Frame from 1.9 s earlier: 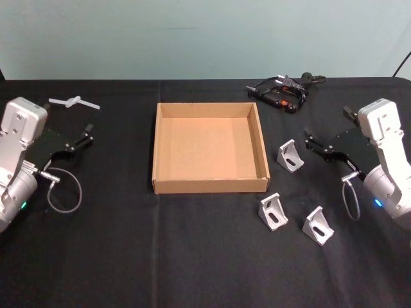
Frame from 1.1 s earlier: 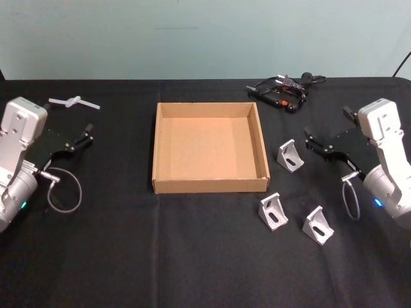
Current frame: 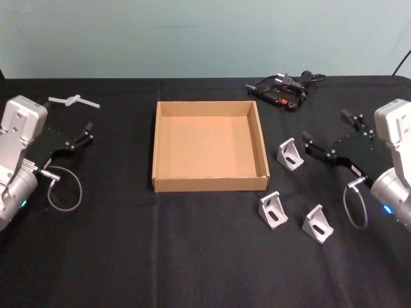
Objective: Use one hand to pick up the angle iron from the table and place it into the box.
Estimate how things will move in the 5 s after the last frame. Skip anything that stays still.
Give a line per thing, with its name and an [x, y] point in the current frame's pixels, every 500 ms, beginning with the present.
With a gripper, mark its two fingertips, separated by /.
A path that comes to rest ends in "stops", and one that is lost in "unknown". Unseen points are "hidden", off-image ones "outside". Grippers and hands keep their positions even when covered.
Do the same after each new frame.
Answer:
silver angle bracket: [290, 156] [290, 156] [290, 156] [290, 156] [290, 156] [290, 156] [290, 155] [292, 154] [281, 133] [270, 111] [225, 106]
robot's right gripper: [306, 137]/[343, 117] [286, 162]/[316, 141] [281, 161]/[308, 142] [276, 158]/[303, 139] [273, 153]/[300, 135] [274, 153]/[300, 134] [277, 150]/[296, 137] [281, 148]/[293, 139] [283, 138]/[296, 129] [264, 106]/[277, 96] [209, 97]/[221, 85]

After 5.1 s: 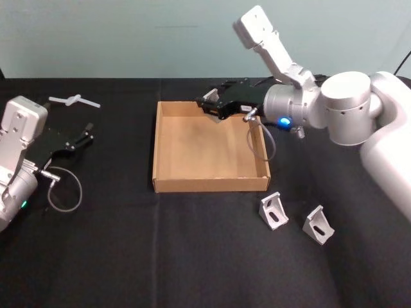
silver angle bracket: [215, 105] [207, 124] [207, 132] [208, 136] stops
robot's right gripper: [200, 102]/[212, 90] [193, 124]/[204, 112] [191, 126]/[205, 111] [188, 130]/[210, 106] [210, 140]/[235, 113] [234, 164]/[260, 137] [248, 186]/[275, 158] [255, 211]/[281, 181] [255, 211]/[283, 186] [251, 211]/[279, 186] [254, 207]/[275, 189]

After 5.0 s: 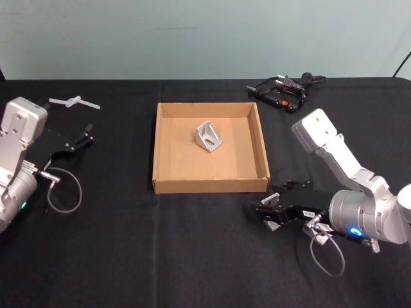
silver angle bracket: [273, 212] [271, 209] [265, 181] [253, 142] [240, 123] [231, 121] [227, 120] [218, 120] stops
robot's right gripper: [254, 207]/[275, 189] [256, 202]/[269, 191] [253, 176]/[266, 164] [244, 131]/[257, 119] [227, 116]/[238, 106] [219, 116]/[230, 106] [214, 114]/[226, 105] [210, 118]/[230, 102] [208, 120]/[233, 100] [215, 128]/[240, 106] [237, 143]/[264, 120]

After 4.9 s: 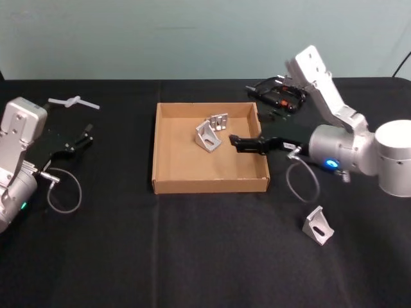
robot's right gripper: [233, 140]/[259, 117] [256, 157]/[284, 133] [275, 171]/[303, 146] [287, 190]/[315, 164] [289, 198]/[317, 172] [295, 207]/[323, 182] [298, 213]/[326, 187] [292, 215]/[319, 190] [293, 218]/[319, 193] [294, 221]/[321, 196] [295, 224]/[322, 199]

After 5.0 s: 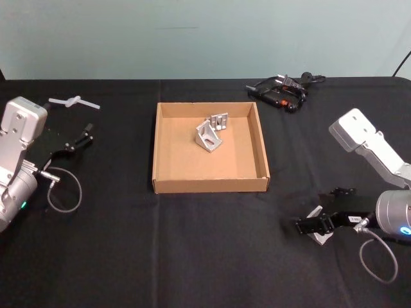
silver angle bracket: [318, 226] [318, 226] [318, 226] [318, 225] [318, 224] [300, 202] [270, 164] [239, 127] [196, 112] [188, 116] [180, 121]
robot's right gripper: [295, 224]/[322, 199] [296, 226]/[323, 202] [296, 226]/[323, 202] [297, 224]/[321, 203] [303, 219]/[315, 208] [302, 217]/[314, 205] [276, 167]/[289, 156] [226, 123]/[239, 112] [184, 109]/[196, 98] [176, 107]/[188, 97] [172, 111]/[193, 93]

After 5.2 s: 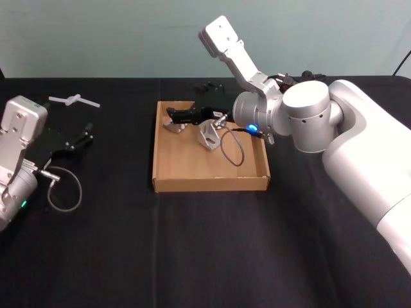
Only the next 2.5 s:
robot's right gripper: [171, 113]/[195, 91] [178, 120]/[205, 97] [197, 121]/[226, 95] [214, 129]/[246, 103] [220, 132]/[253, 108] [219, 131]/[252, 107]

